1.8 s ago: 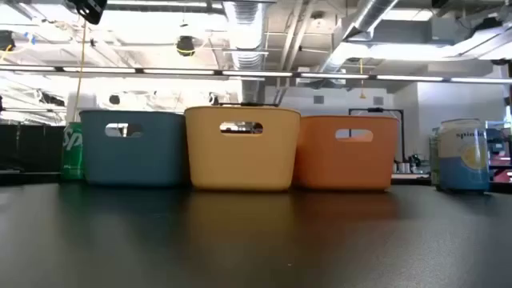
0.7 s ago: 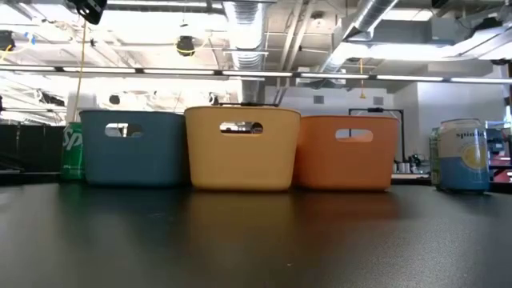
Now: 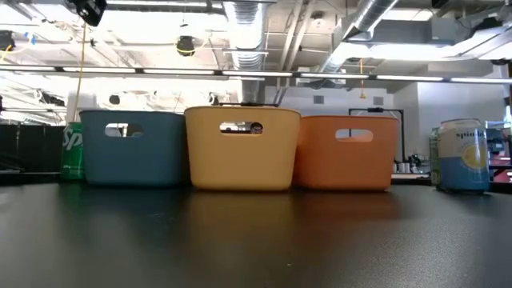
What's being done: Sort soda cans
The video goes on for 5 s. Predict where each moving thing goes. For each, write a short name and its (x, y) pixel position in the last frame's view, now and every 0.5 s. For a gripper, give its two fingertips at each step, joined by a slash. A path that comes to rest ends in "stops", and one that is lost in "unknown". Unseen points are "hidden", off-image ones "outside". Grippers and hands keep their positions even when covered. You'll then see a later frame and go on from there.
left gripper: outside outside (142, 54)/(140, 57) (141, 75)/(140, 77) (145, 84)/(144, 87) (144, 68)/(142, 70) (138, 51)/(137, 54) (108, 50)/(118, 45) (90, 58)/(109, 50) (92, 80)/(114, 78) (93, 97)/(118, 98)
right gripper: outside outside outside (397, 50)/(398, 53) (394, 43)/(395, 46) (398, 31)/(399, 34) (399, 13)/(401, 16) (392, 20)/(393, 23) (383, 22)/(385, 25) (374, 17)/(376, 20) (367, 17)/(368, 21)

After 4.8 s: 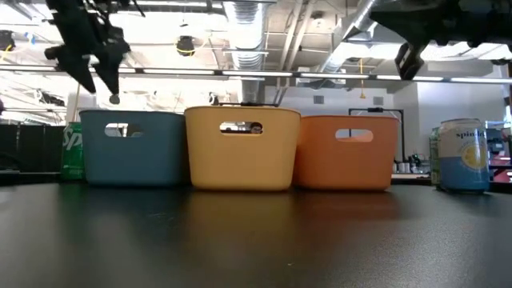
left gripper: (94, 94)/(117, 95) (93, 102)/(120, 102) (92, 110)/(124, 110) (91, 118)/(127, 117) (91, 119)/(127, 120) (91, 121)/(126, 122) (90, 126)/(125, 128) (90, 136)/(123, 139) (92, 142)/(122, 145) (98, 139)/(125, 140) (106, 109)/(133, 110)
right gripper: (369, 14)/(370, 18) (364, 22)/(366, 26) (360, 31)/(361, 35) (355, 40)/(356, 43) (356, 40)/(357, 44) (356, 41)/(357, 44) (357, 37)/(358, 41) (357, 29)/(358, 33) (360, 30)/(361, 33) (359, 31)/(360, 35) (357, 36)/(358, 40)

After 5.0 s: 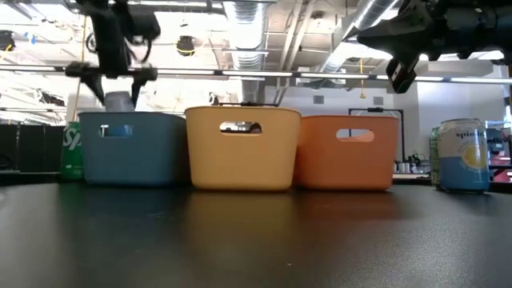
blue and white Spindrift can: (120, 117) (143, 119) (162, 121) hidden hidden hidden hidden hidden hidden hidden hidden
left gripper: (106, 109)/(133, 110) (131, 110)/(156, 112) (151, 115)/(175, 118) (152, 131)/(176, 135) (150, 129)/(175, 134) (145, 108)/(170, 111) (113, 55)/(128, 53) (70, 23)/(81, 27) outside outside outside
right gripper: (357, 36)/(358, 40) (353, 51)/(354, 55) (351, 64)/(352, 68) (354, 68)/(355, 72) (355, 68)/(356, 72) (356, 66)/(357, 70) (355, 66)/(356, 70) (355, 66)/(356, 70) (355, 65)/(356, 69) stops

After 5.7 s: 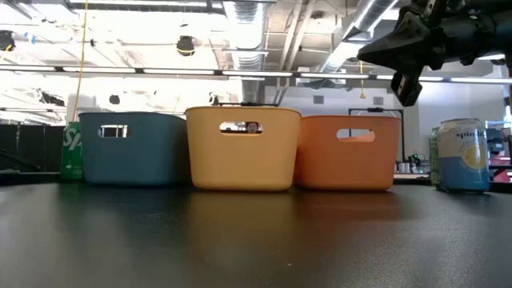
blue and white Spindrift can: hidden (121, 31) (175, 62) (184, 100) (190, 130) hidden hidden hidden hidden hidden hidden
left gripper: outside outside (156, 42)/(178, 46) (171, 83)/(189, 86) (181, 113)/(195, 116) (176, 117)/(199, 120) (170, 129)/(192, 132) (172, 101)/(190, 97) (175, 74)/(187, 63) (178, 46)/(185, 28) (176, 51)/(186, 37)
right gripper: (358, 53)/(358, 58) (355, 56)/(356, 60) (352, 58)/(353, 62) (355, 59)/(356, 63) (358, 60)/(358, 64) (358, 60)/(358, 64) (358, 60)/(358, 64) (360, 45)/(361, 50) (362, 30)/(363, 37) (364, 15)/(365, 23) (394, 47)/(405, 51)

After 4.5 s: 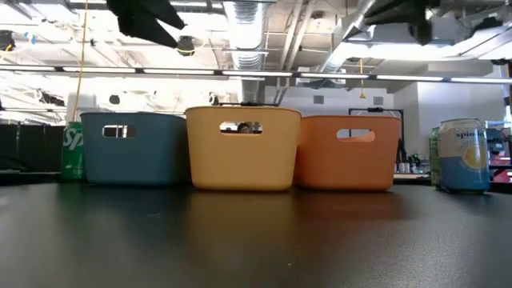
blue and white Spindrift can: (463, 156) (463, 156) (463, 156) (463, 156) (463, 150) (462, 145) (450, 95) (396, 56) (325, 33) (301, 34) (301, 34)
left gripper: (178, 46)/(185, 28) (176, 51)/(186, 37) (174, 57)/(187, 46) (172, 62)/(188, 55) (172, 61)/(188, 55) (171, 61)/(188, 55) (181, 60)/(196, 48) (241, 23)/(242, 21) (285, 14)/(284, 19) (301, 14)/(300, 21) (304, 13)/(303, 19)
right gripper: (364, 15)/(365, 23) (394, 47)/(405, 51) (424, 79)/(446, 79) (454, 110)/(486, 107) (450, 116)/(485, 110) (446, 122)/(484, 112) (438, 71)/(480, 65) (395, 20)/(435, 22) outside outside outside

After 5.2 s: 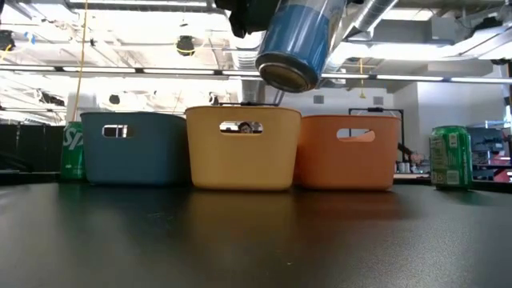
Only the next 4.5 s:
blue and white Spindrift can: (302, 33) (306, 22) (278, 7) (272, 5) (266, 4) (262, 3) (262, 8) (241, 18) (183, 41) (172, 91)
left gripper: (305, 12)/(303, 18) (306, 2)/(304, 10) outside outside outside outside outside outside (201, 40)/(198, 35) (188, 94)/(181, 92)

